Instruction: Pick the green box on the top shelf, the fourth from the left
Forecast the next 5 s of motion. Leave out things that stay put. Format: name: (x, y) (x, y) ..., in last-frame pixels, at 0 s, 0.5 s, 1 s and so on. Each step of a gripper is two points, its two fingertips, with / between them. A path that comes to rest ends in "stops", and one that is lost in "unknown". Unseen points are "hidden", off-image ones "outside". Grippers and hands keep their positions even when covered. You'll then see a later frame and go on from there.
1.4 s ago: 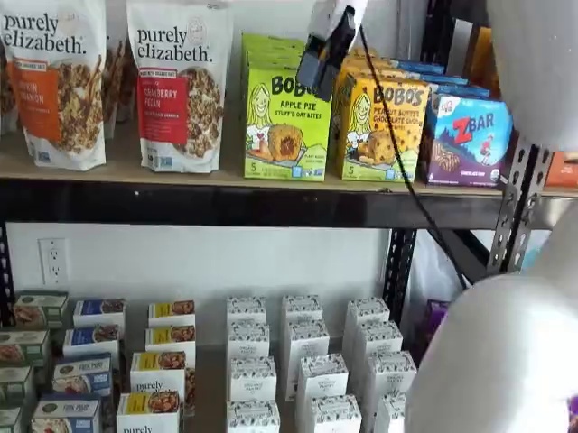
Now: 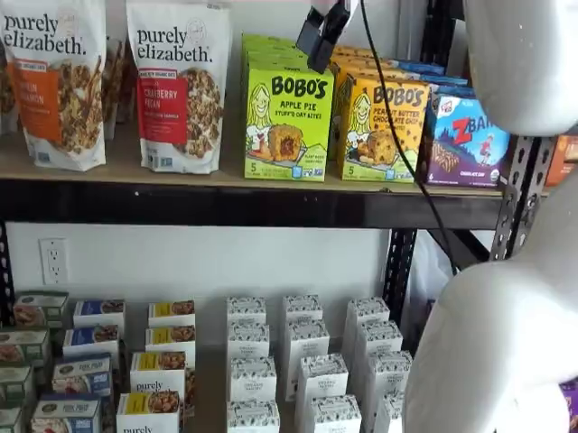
gripper: (316, 69)/(303, 49) (317, 83)/(306, 57) (317, 97)/(308, 66) (316, 107)/(307, 73) (314, 111)/(306, 76) (314, 113)/(307, 77) (314, 111)/(307, 77) (311, 112)/(307, 82) (310, 113)/(307, 86) stops

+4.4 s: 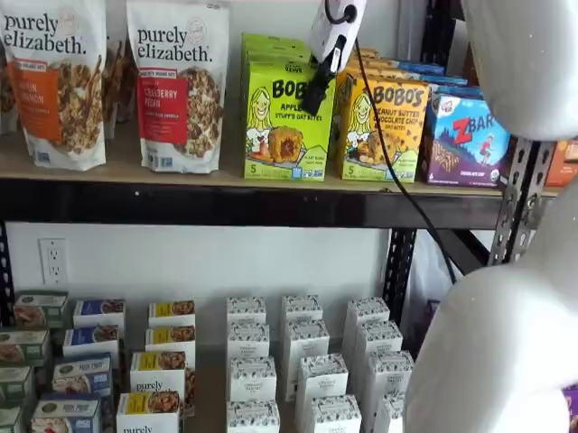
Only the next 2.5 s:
green Bobo's apple pie box: (288, 122) (289, 120) (290, 118) (293, 117) (298, 120) (303, 121)
gripper: (309, 112)/(307, 92) (310, 109)/(308, 91) (311, 107)/(309, 90) (315, 106)/(312, 88) (320, 108)/(317, 90) (325, 110)/(322, 92)

